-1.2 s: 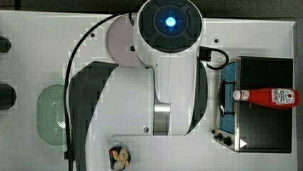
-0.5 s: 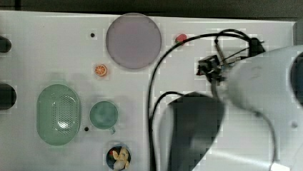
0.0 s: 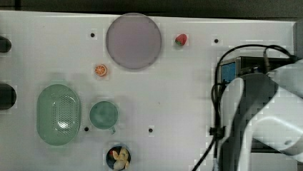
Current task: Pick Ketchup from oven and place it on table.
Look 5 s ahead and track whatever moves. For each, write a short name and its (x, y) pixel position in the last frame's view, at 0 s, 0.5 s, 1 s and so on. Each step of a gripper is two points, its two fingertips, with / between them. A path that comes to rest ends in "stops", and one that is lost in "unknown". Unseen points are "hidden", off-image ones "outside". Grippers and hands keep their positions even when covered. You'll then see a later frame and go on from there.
red ketchup bottle: hidden (268, 97) (268, 96) (266, 84) (264, 72) (258, 60) (194, 47) (156, 78) (161, 90) (162, 89) (162, 86)
gripper: (253, 108)/(246, 81) (297, 108)/(297, 79) (291, 123)/(293, 98) (284, 112)/(287, 88) (275, 119)/(276, 101) (284, 75)/(283, 51) (146, 66)/(133, 51) (160, 82)/(149, 69) (173, 95)/(164, 83) (170, 100)/(158, 85) (173, 87)/(159, 69)

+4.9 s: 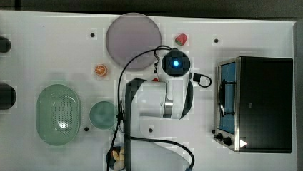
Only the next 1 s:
gripper: (174, 90)/(162, 73) (191, 61)/(175, 35) (182, 68)/(164, 42)

